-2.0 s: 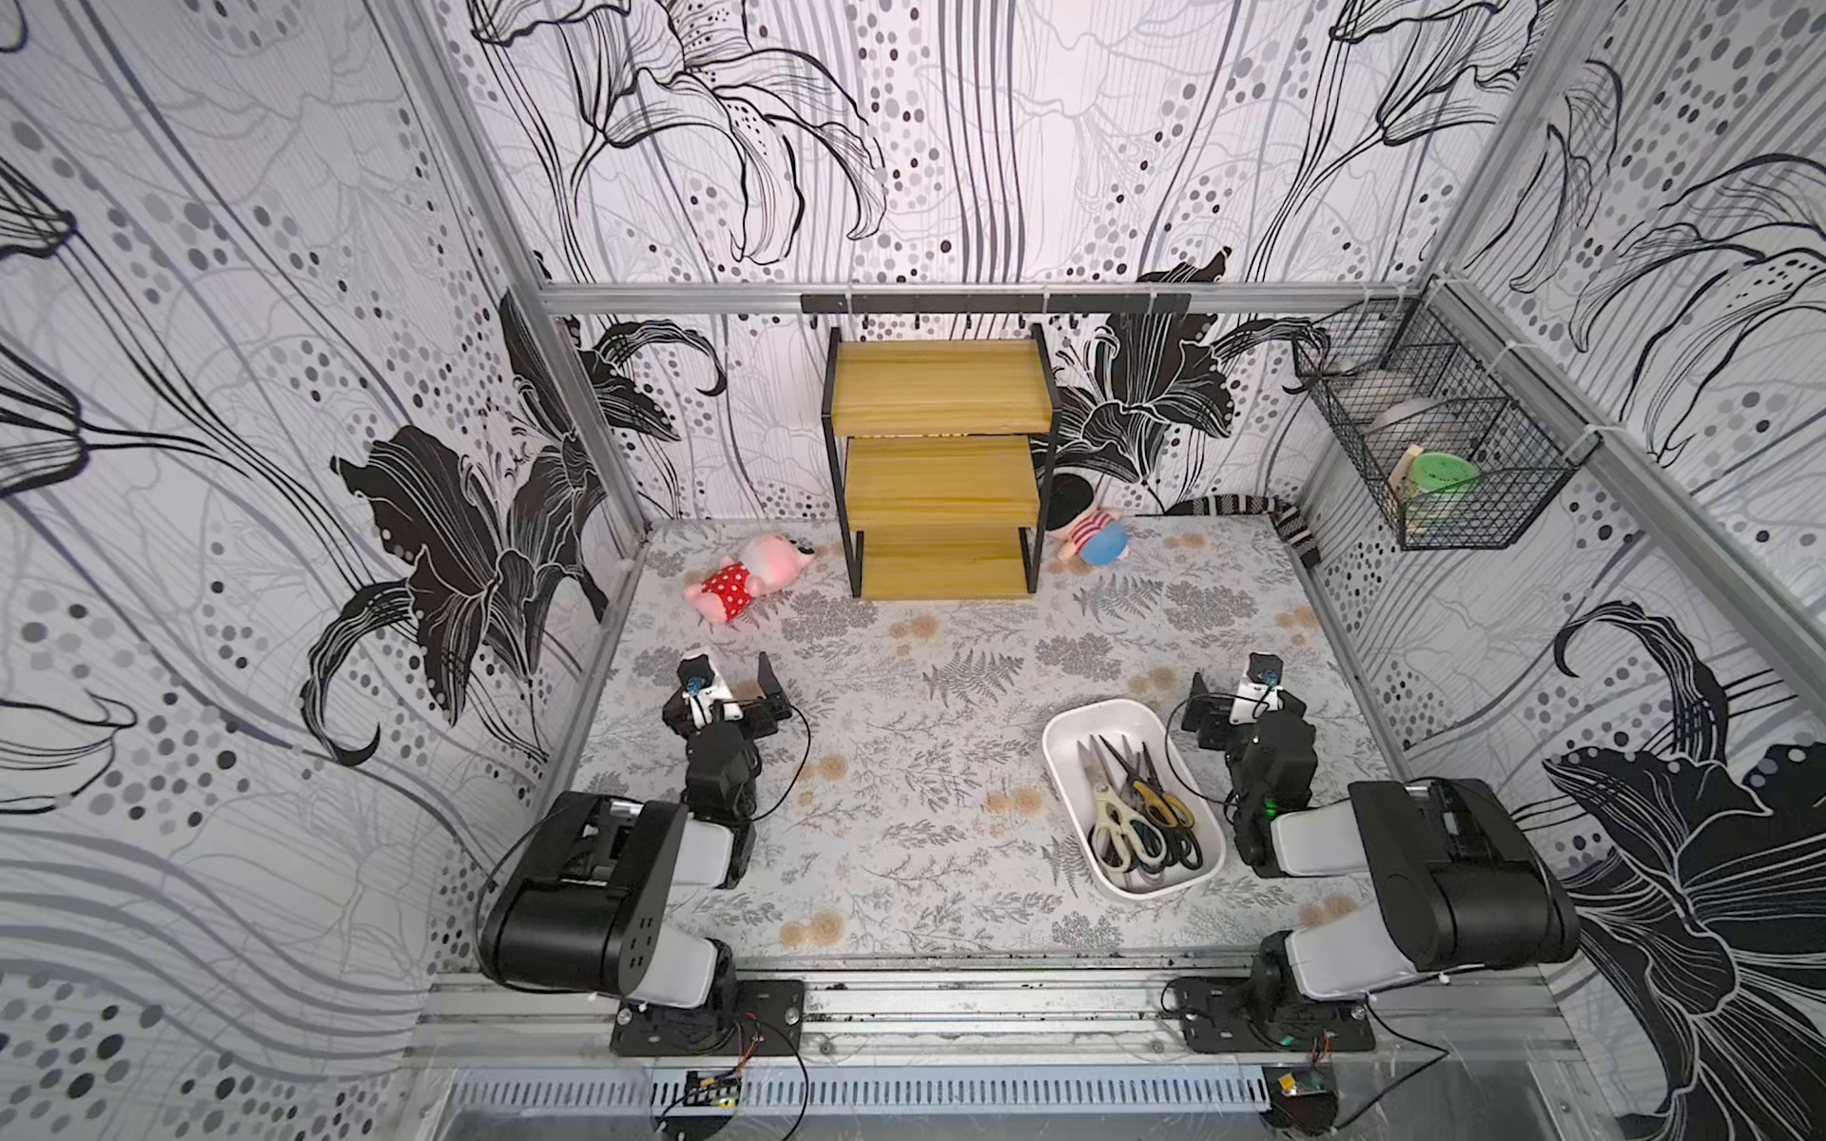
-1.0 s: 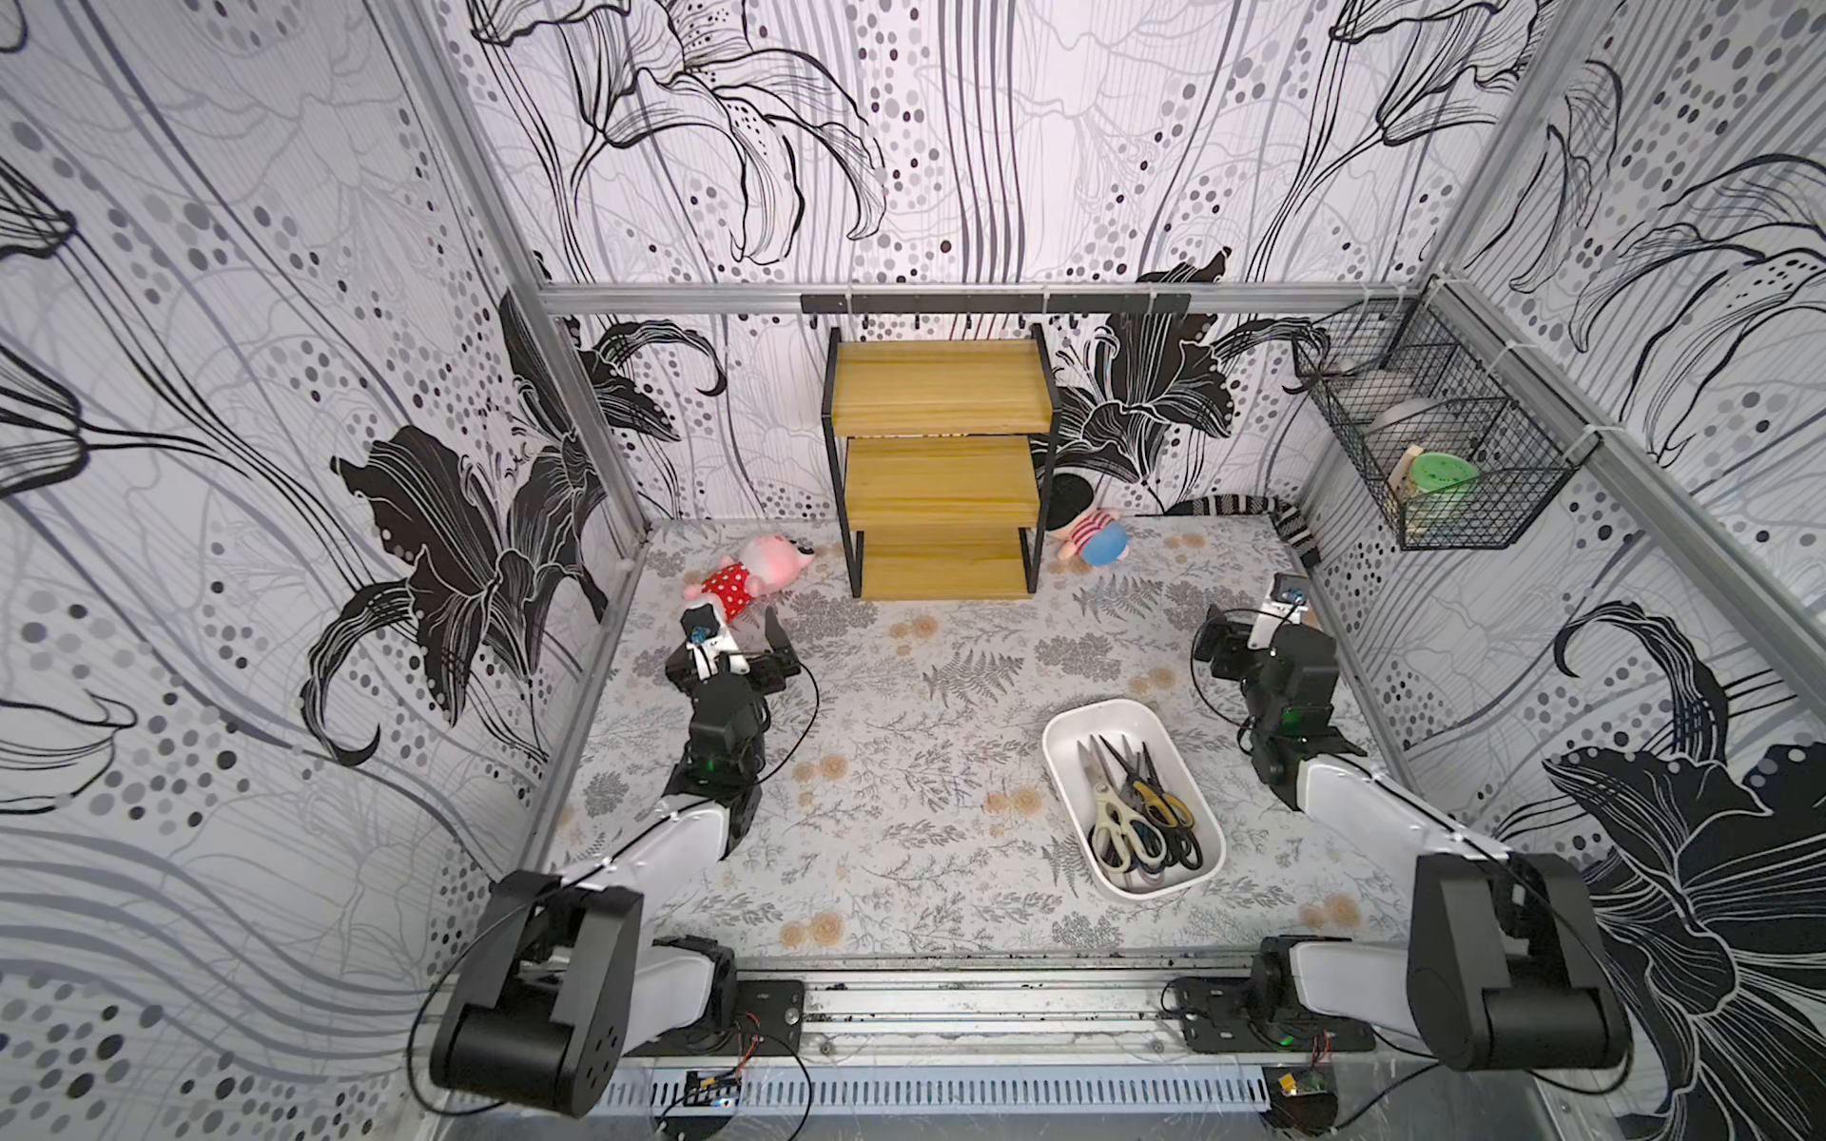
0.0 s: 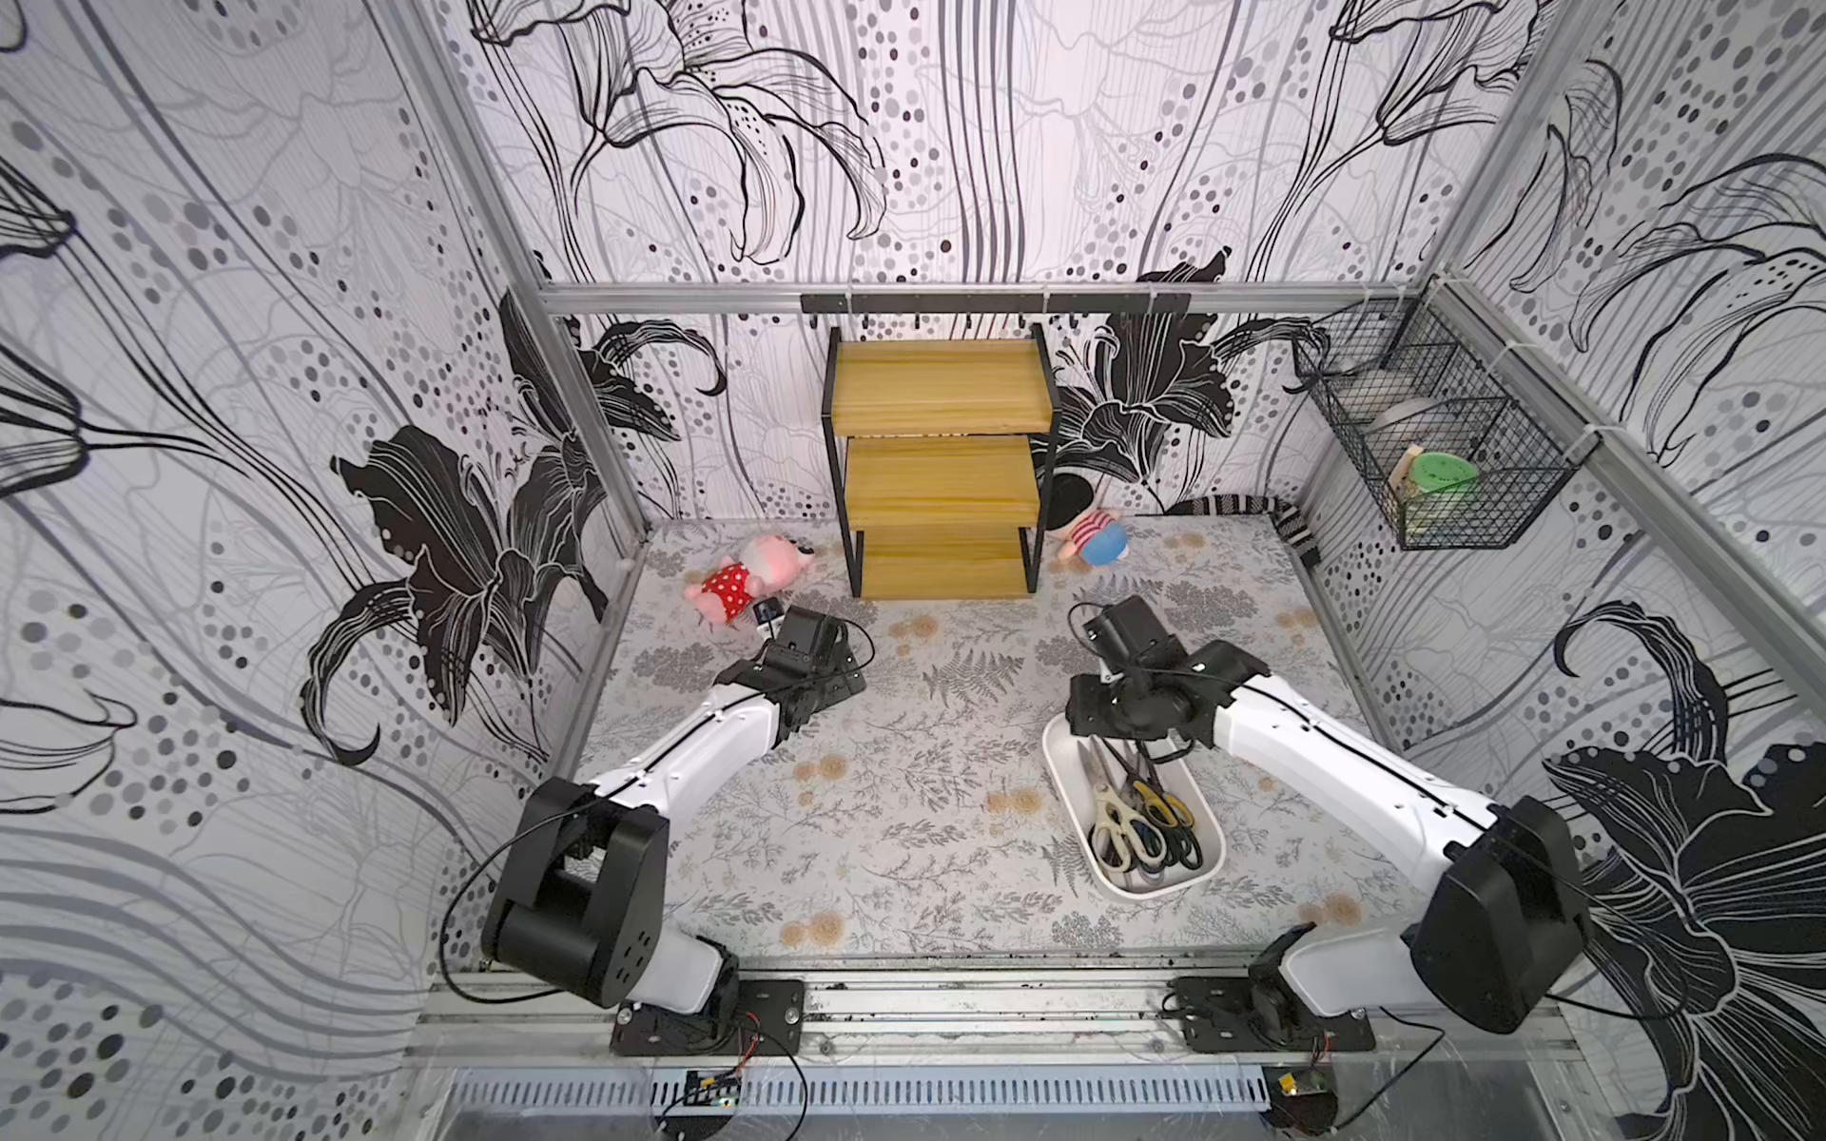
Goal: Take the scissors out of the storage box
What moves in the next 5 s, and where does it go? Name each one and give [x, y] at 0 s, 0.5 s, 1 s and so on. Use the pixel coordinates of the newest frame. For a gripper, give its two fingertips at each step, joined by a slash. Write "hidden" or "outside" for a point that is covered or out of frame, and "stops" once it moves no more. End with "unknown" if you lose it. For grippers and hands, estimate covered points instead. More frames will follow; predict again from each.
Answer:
white storage box: [1133, 796] [1133, 796] [1136, 799] [1164, 727] [1155, 687] stops
yellow and black scissors: [1155, 799] [1155, 799] [1158, 802] [1187, 730] [1178, 690] [1181, 690] [1181, 690] [1181, 690] [1166, 686] [1091, 662] [986, 648]
cream-handled scissors: [1116, 813] [1116, 813] [1118, 813] [1147, 739] [1138, 699] stops
all-black scissors: [1155, 816] [1155, 816] [1158, 822] [1185, 748] [1178, 707] stops
black-handled scissors with silver blades: [1127, 819] [1127, 819] [1130, 822] [1154, 748] [1144, 707] stops
left gripper: [839, 653]/[862, 685] [845, 670]/[868, 703] [842, 696]/[864, 730] [851, 677]/[874, 711] [864, 662]/[885, 696] [870, 656]/[890, 690] [870, 656]/[890, 690] [867, 653]/[887, 687] [866, 653]/[886, 687] [857, 667]/[879, 702] [825, 676]/[849, 710]
right gripper: [1073, 727]/[1078, 699] [1054, 784]/[1076, 768] [1050, 799]/[1078, 790] [1081, 723]/[1109, 714] [1081, 670]/[1107, 665] [1158, 679]/[1190, 685] [1164, 702]/[1195, 705] [1168, 698]/[1189, 704] [1155, 693]/[1172, 699] [1082, 679]/[1099, 685] [976, 668]/[993, 674]

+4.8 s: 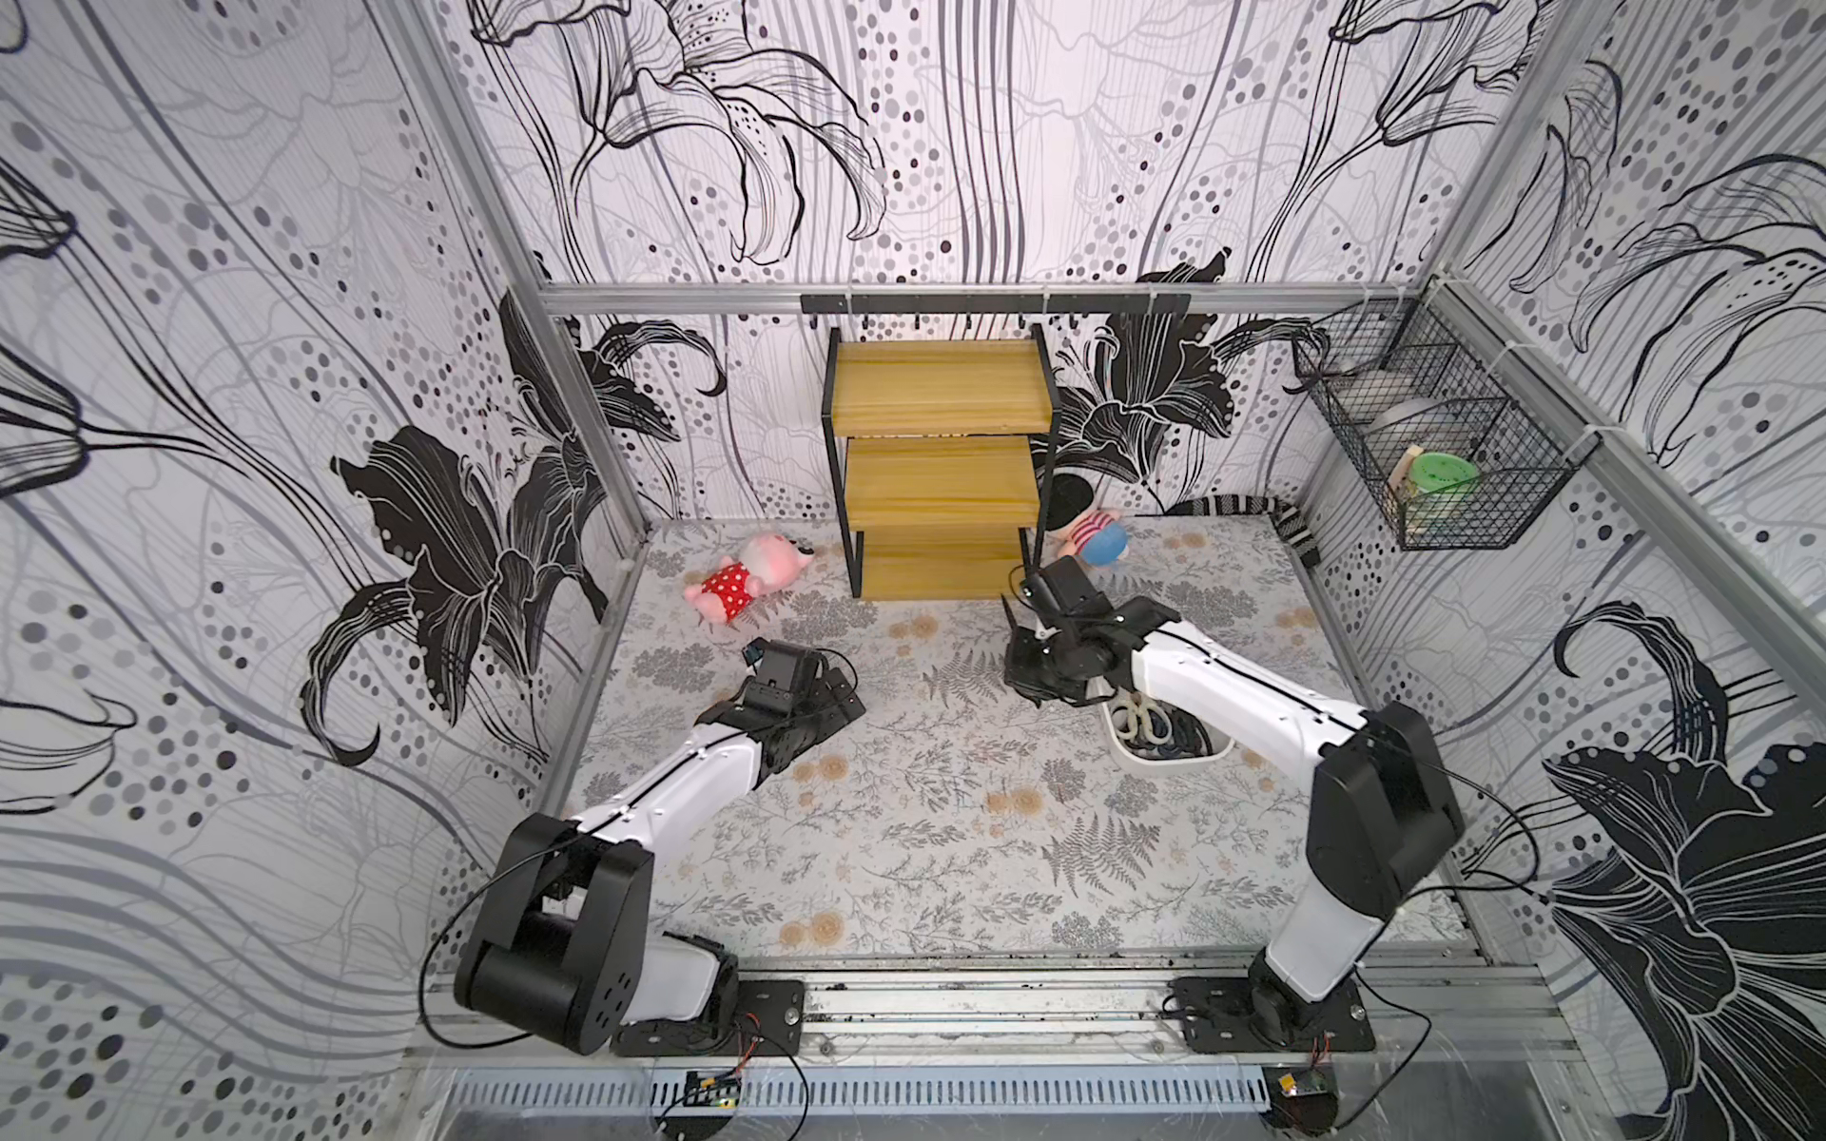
yellow and black scissors: [1024, 645] [929, 654] [853, 663] stops
left gripper: [842, 676]/[864, 710] [799, 676]/[825, 709] [764, 678]/[793, 709] [761, 685]/[790, 717] [762, 682]/[790, 715] [788, 669]/[813, 700] [856, 656]/[875, 690] [886, 652]/[903, 686] [882, 656]/[899, 690] stops
right gripper: [1016, 665]/[1033, 670] [916, 673]/[933, 678] [837, 681]/[854, 686] [837, 686]/[857, 693] [833, 671]/[862, 682] [874, 633]/[902, 642] [1052, 674]/[1081, 683] [1152, 702]/[1181, 711] [1158, 710]/[1185, 719] [1150, 705]/[1174, 713] [1147, 689]/[1168, 698]

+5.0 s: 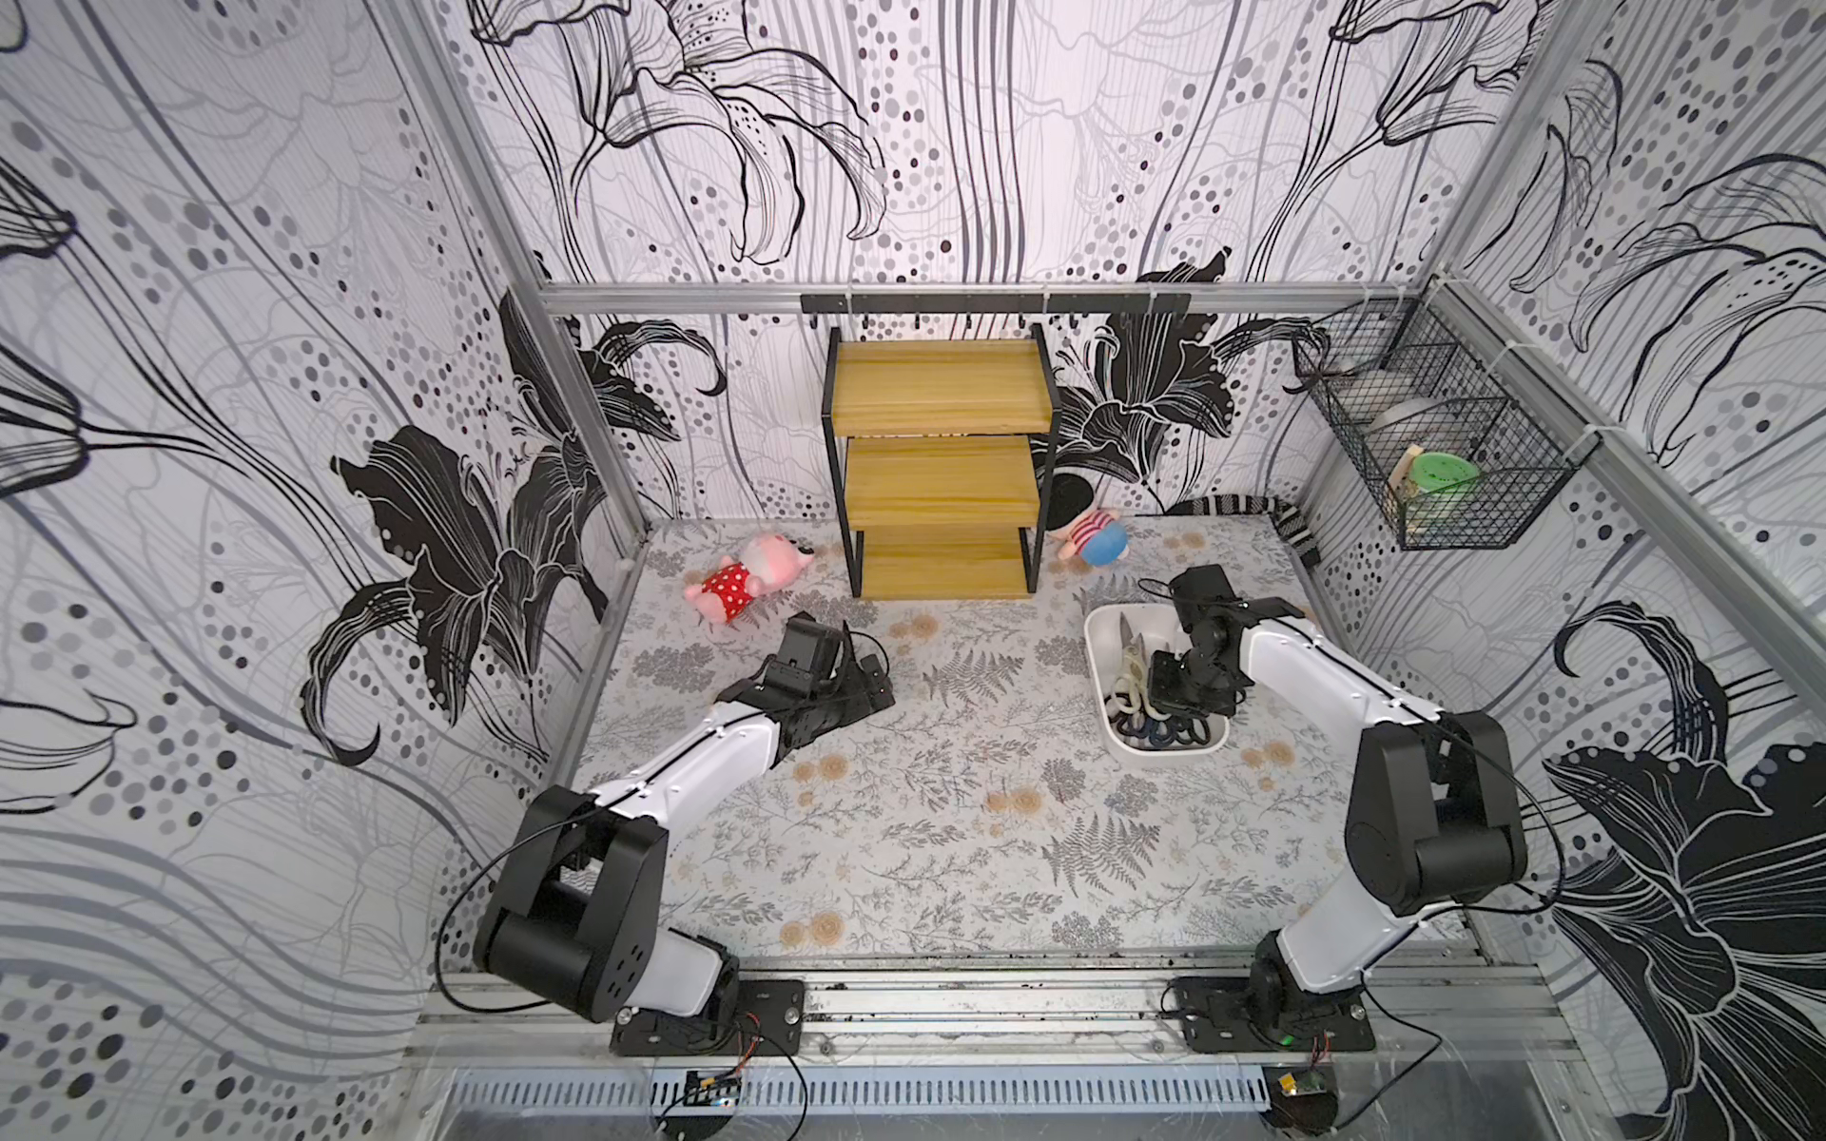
cream-handled scissors: [1136, 670] [1130, 676] [1125, 681] [1133, 677] [1133, 652] [1021, 646] [928, 649] [916, 664] stops
left gripper: [876, 665]/[893, 699] [876, 665]/[893, 700] [876, 665]/[893, 702] [871, 667]/[888, 704] [834, 660]/[853, 695] [808, 667]/[831, 700] [792, 673]/[818, 705] [790, 673]/[816, 705] [790, 673]/[816, 705] [806, 670]/[830, 702] [863, 657]/[882, 690]
right gripper: [1147, 687]/[1167, 696] [1144, 691]/[1166, 700] [1142, 695]/[1164, 704] [1141, 694]/[1159, 702] [1144, 669]/[1158, 677] [1034, 663]/[1049, 672] [941, 667]/[956, 674] [923, 681]/[941, 687] [924, 682]/[944, 689] [949, 667]/[977, 675] [1071, 674]/[1100, 680]

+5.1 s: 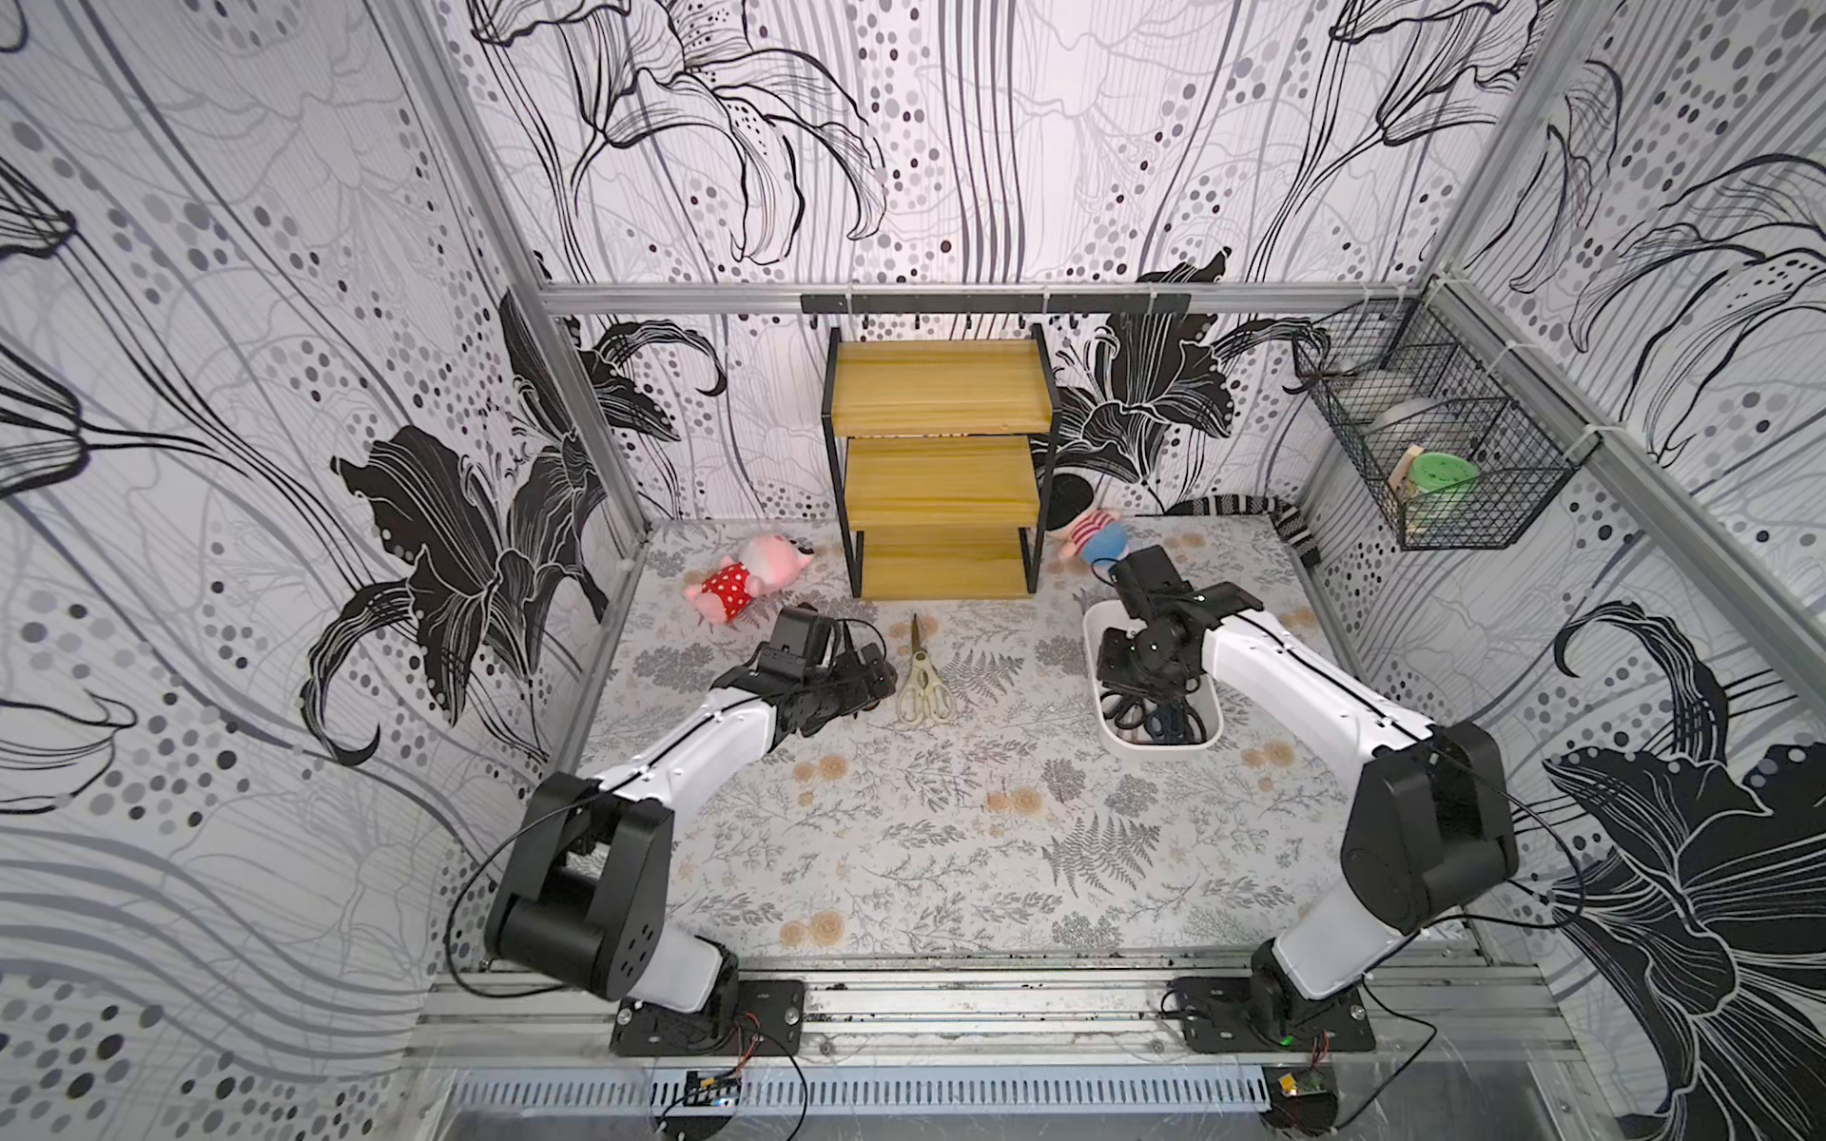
all-black scissors: [1173, 696] [1173, 696] [1173, 696] [1173, 694] [1167, 680] [1124, 663] [1015, 648] [986, 658] [984, 670] stops
left gripper: [879, 653]/[896, 687] [885, 647]/[902, 681] [889, 642]/[907, 676] [884, 642]/[901, 676] [877, 645]/[895, 680] [847, 650]/[866, 684] [831, 664]/[854, 698] [822, 670]/[845, 704] [822, 670]/[845, 705] [827, 665]/[849, 699] [843, 649]/[864, 683]
right gripper: [1104, 676]/[1133, 682] [1130, 684]/[1159, 691] [1153, 690]/[1180, 698] [1159, 688]/[1176, 694] [1155, 675]/[1172, 680] [1110, 665]/[1127, 671] [998, 654]/[1015, 660] [969, 661]/[986, 667] [967, 673]/[984, 679] [976, 669]/[1004, 678] [1021, 656]/[1047, 665]

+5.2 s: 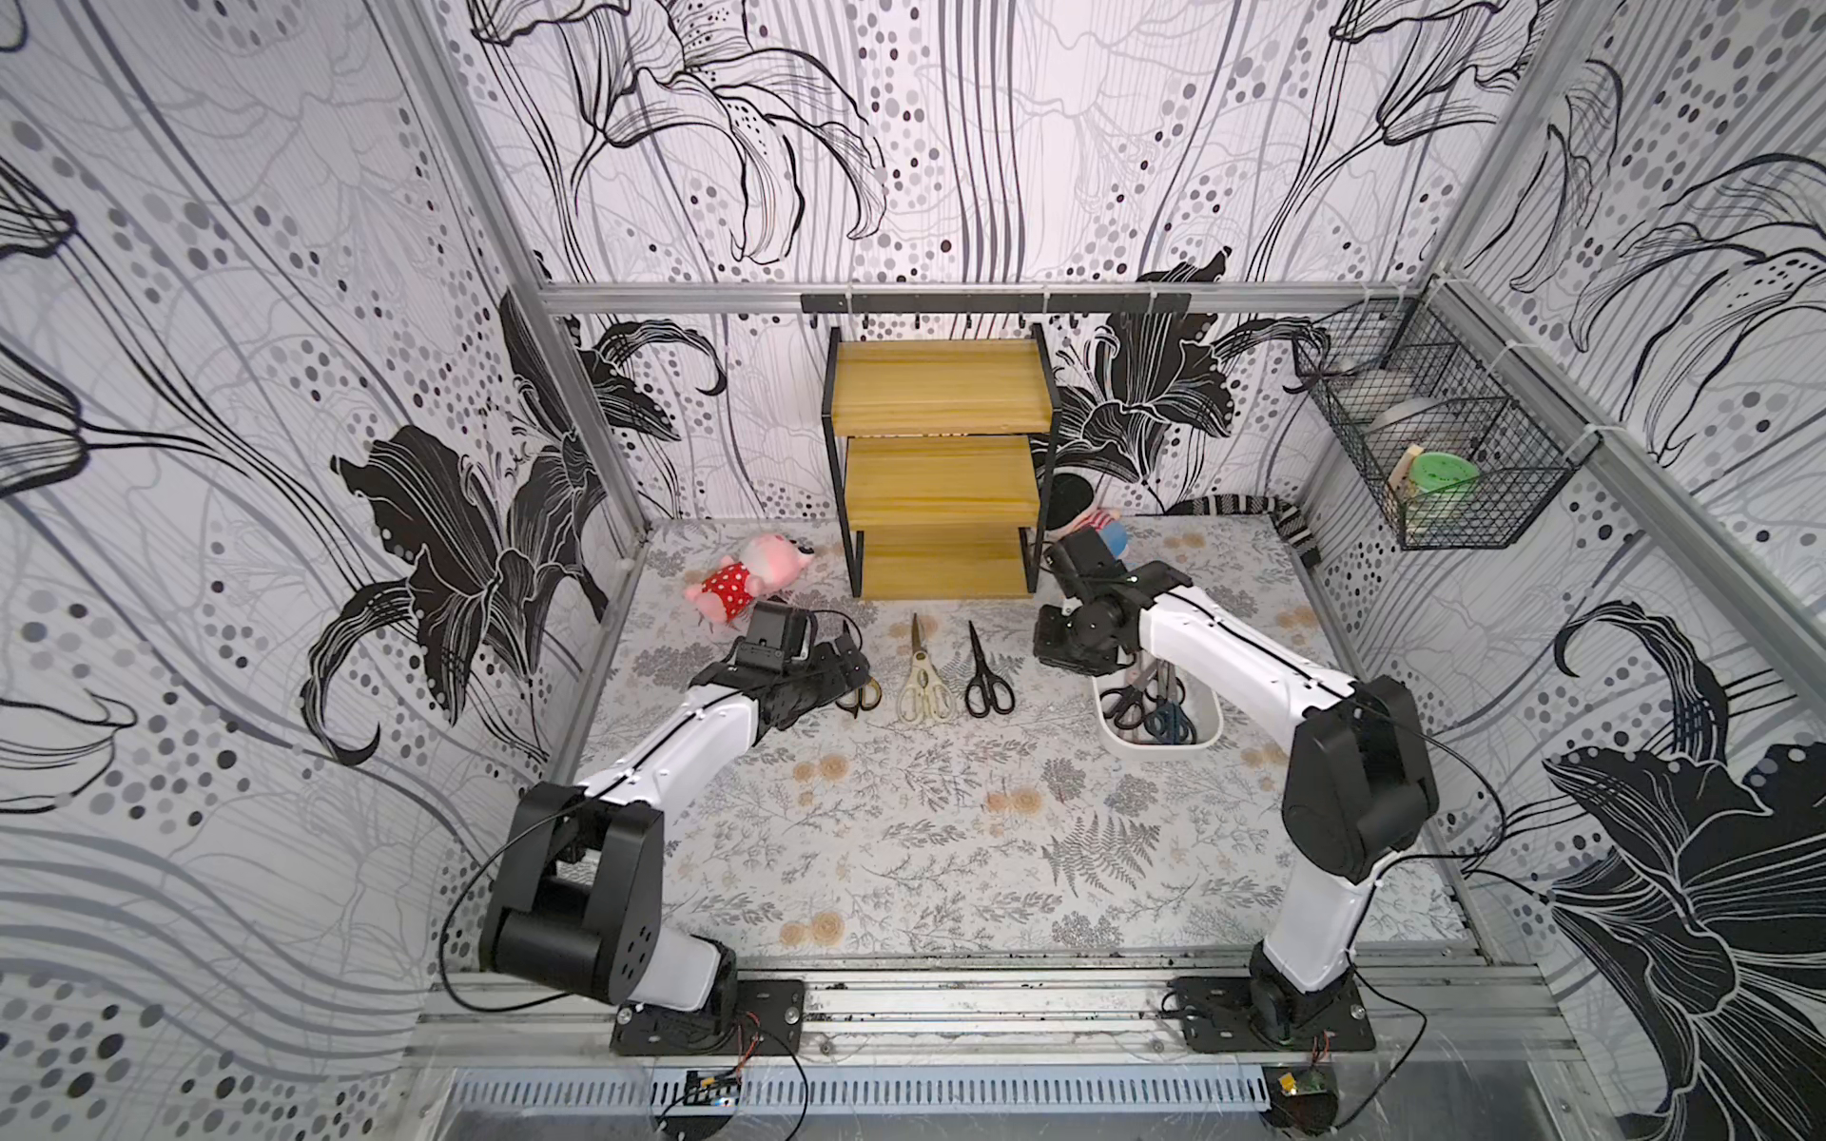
black-handled scissors with silver blades: [1127, 687] [1127, 687] [1127, 687] [1127, 686] [1127, 685] [1131, 673] [1122, 653] [1062, 645] [1048, 654] [1049, 666] [1048, 675]
left gripper: [850, 642]/[870, 676] [891, 601]/[908, 635] [899, 588]/[916, 622] [899, 589]/[916, 623] [897, 594]/[914, 628] [896, 596]/[913, 630] [894, 592]/[911, 626] [884, 593]/[901, 627] stops
right gripper: [1041, 650]/[1067, 659] [1106, 674]/[1131, 682] [1127, 682]/[1153, 690] [1127, 680]/[1148, 687] [1127, 679]/[1144, 685] [1131, 668]/[1148, 673] [1122, 647]/[1139, 653] [1062, 637]/[1080, 643] [1046, 646]/[1063, 651] [1045, 658]/[1062, 664] [1042, 666]/[1062, 672]

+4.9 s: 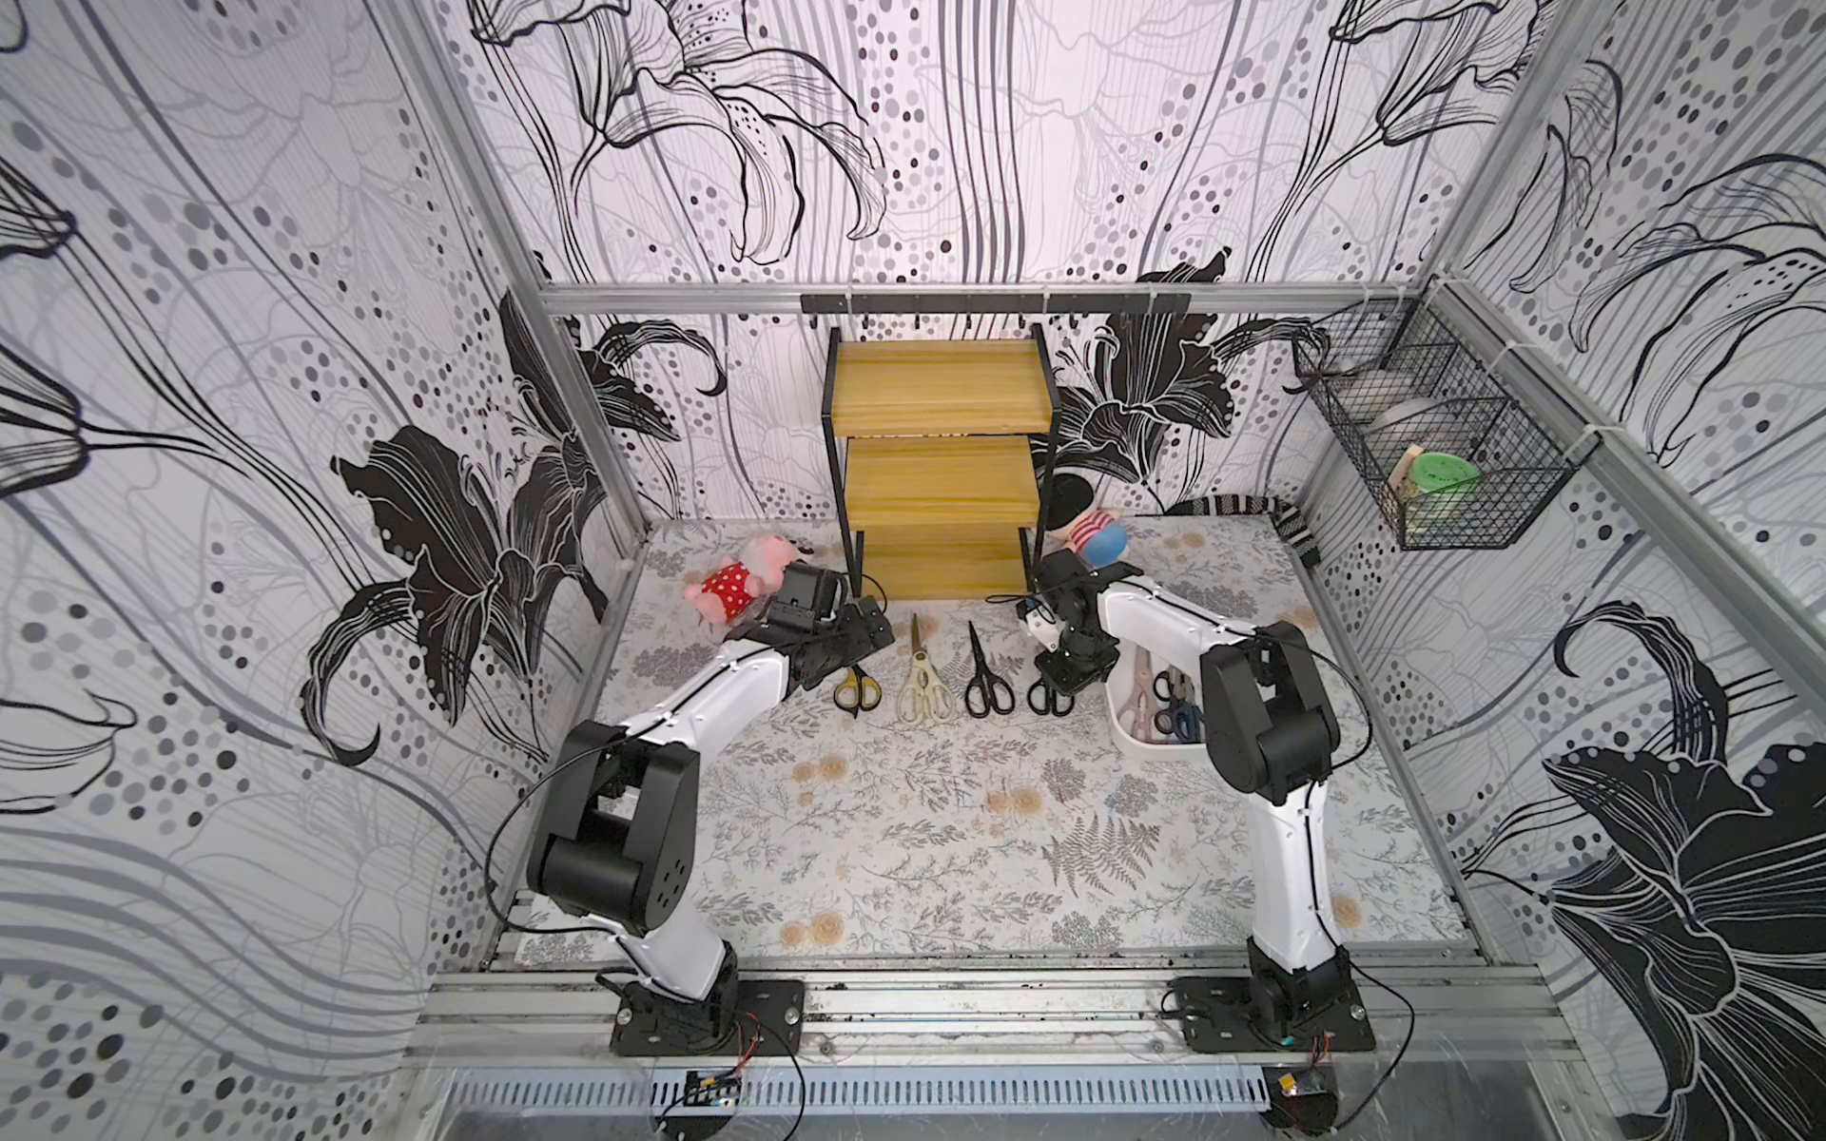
right gripper: [1044, 667]/[1061, 673] [1049, 654]/[1074, 662] [1082, 663]/[1108, 672] [1109, 694]/[1136, 704] [1107, 689]/[1136, 702] [1105, 686]/[1134, 700] [1104, 685]/[1131, 699] [1108, 677]/[1134, 689] [1126, 689]/[1152, 701] [1136, 691]/[1160, 702] [1136, 678]/[1157, 689]

